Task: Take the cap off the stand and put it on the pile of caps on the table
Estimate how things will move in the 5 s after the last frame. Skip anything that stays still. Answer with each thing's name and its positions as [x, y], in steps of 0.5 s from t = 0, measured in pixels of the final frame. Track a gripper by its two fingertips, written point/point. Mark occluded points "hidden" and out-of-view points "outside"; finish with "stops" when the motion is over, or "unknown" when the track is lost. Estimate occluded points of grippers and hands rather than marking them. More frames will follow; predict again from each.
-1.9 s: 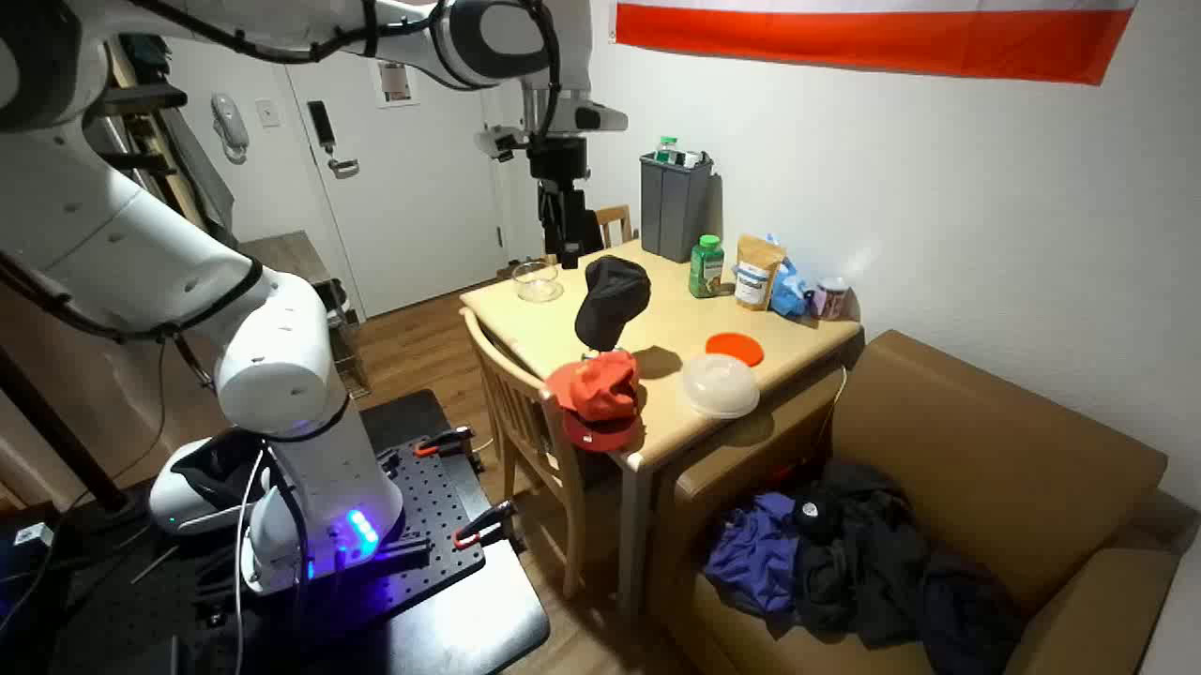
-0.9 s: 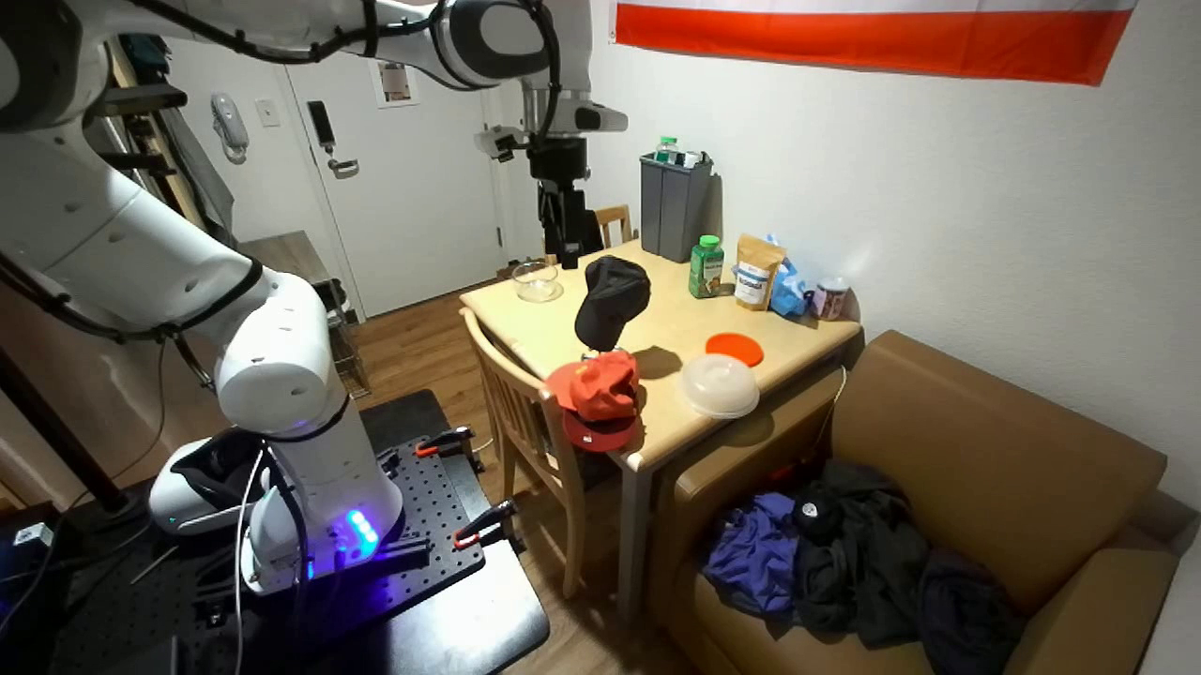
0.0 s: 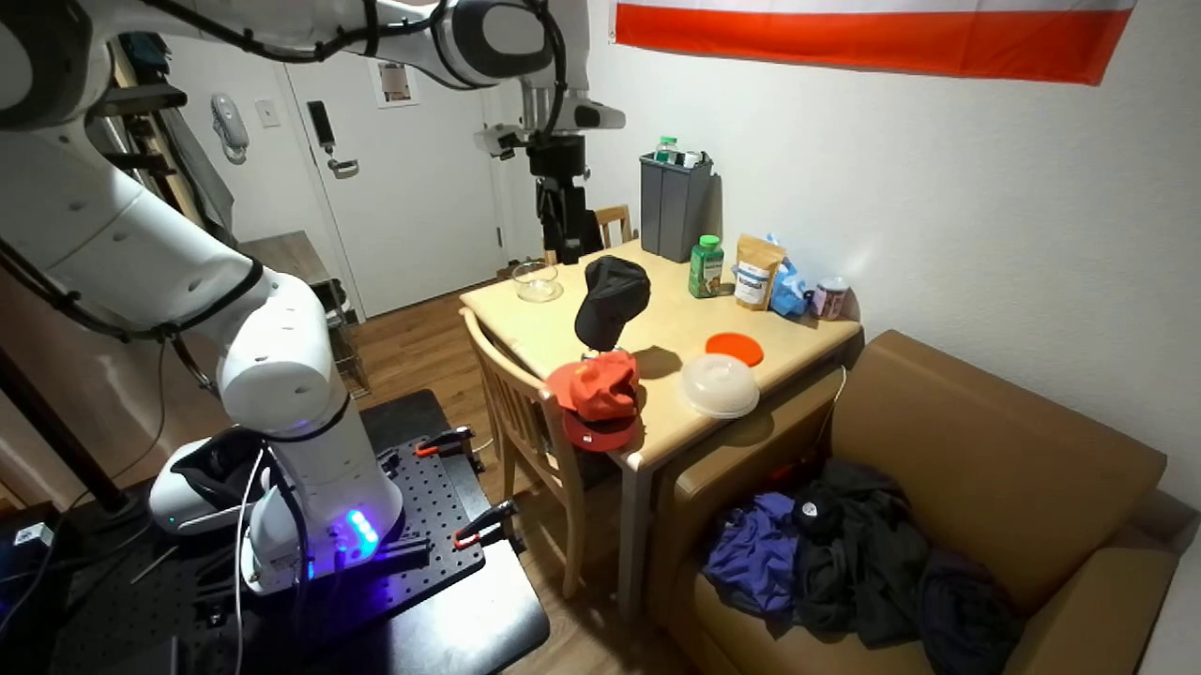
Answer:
gripper: [572, 262]/[553, 249] [578, 211]/[550, 209] [578, 211]/[549, 208] [573, 219]/[543, 214] [575, 218]/[543, 217] [574, 230]/[549, 221] [580, 259]/[564, 245] [589, 263]/[578, 250] [596, 268]/[590, 255] [598, 275]/[597, 264] [600, 273]/[599, 269]

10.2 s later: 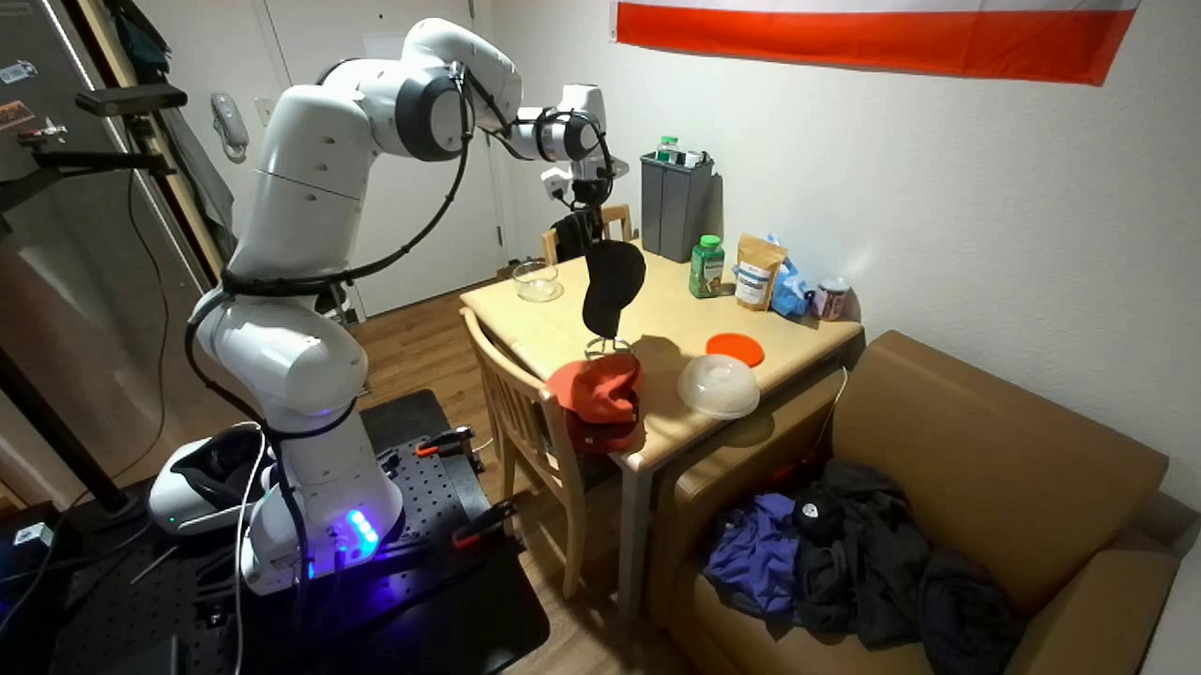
black cap: [612, 285] [614, 254] [625, 216] [615, 240] [609, 272] [598, 294] [582, 313] [573, 326] [576, 339] [584, 352] [589, 359]
gripper: [596, 251]/[596, 251] [598, 219]/[598, 219] [604, 180]/[604, 180] [595, 198]/[594, 197] [591, 234]/[591, 233] [585, 254]/[585, 253] [573, 272]/[573, 272] [563, 291]/[563, 290] [571, 307]/[571, 307] [586, 321]/[586, 320] [590, 343]/[591, 342]

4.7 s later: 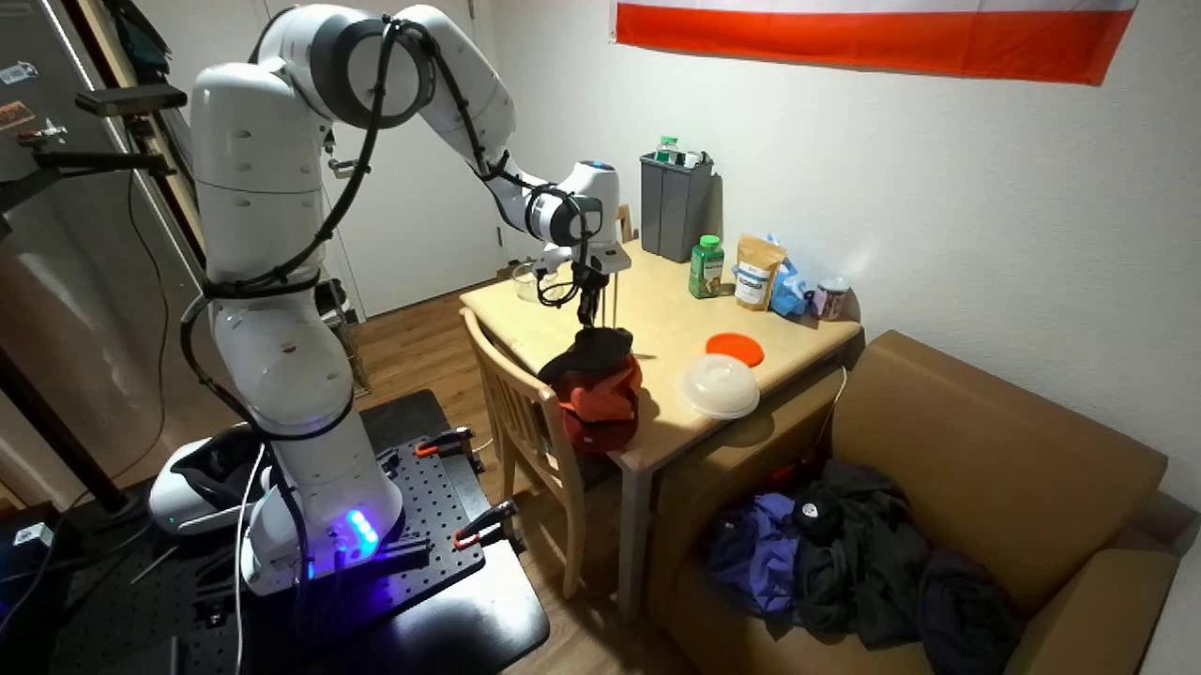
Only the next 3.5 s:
gripper: [589, 334]/[589, 333] [590, 345]/[590, 344] [590, 346]/[590, 345] [593, 346]/[593, 345] [604, 350]/[605, 350] [606, 360]/[606, 358] [599, 346]/[604, 334] [574, 314]/[581, 295]

